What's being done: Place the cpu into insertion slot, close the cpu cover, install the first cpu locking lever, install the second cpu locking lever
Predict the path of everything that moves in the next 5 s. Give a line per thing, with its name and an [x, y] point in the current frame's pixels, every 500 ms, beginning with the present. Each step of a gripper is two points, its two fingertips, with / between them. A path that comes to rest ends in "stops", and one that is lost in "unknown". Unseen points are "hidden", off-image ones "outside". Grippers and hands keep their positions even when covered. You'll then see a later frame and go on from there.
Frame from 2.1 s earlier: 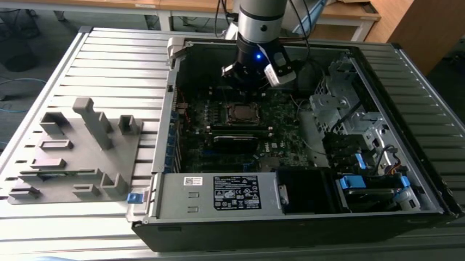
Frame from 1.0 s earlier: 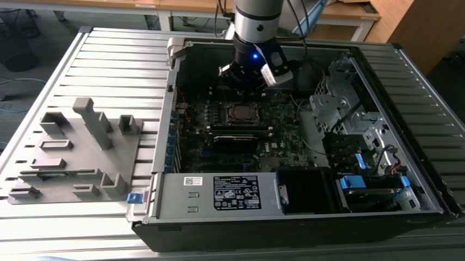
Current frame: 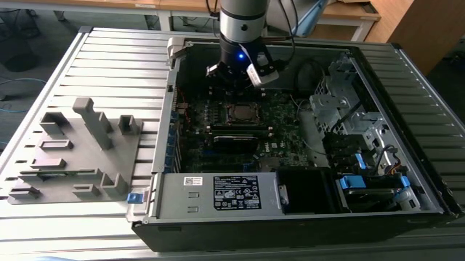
gripper: [235, 99]/[235, 99] [234, 99]/[234, 99] [234, 98]/[234, 98] [234, 95]/[234, 95] [234, 95]/[234, 95] [231, 95]/[231, 95] [226, 95]/[225, 95] [222, 96]/[221, 96] [221, 95]/[221, 95] [220, 94]/[220, 94] [220, 92]/[220, 92]

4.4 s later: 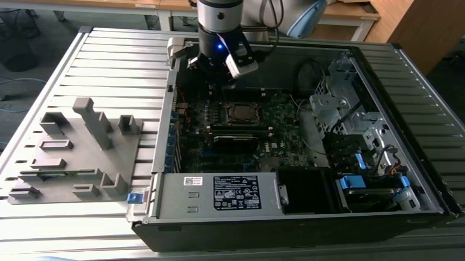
gripper: [221, 94]/[220, 94] [220, 92]/[220, 92] [219, 91]/[219, 91] [218, 90]/[218, 90] [218, 88]/[218, 88] [218, 86]/[218, 86] [218, 85]/[218, 85] [218, 85]/[218, 85] [221, 85]/[221, 85] [225, 85]/[224, 85] [228, 85]/[228, 85]

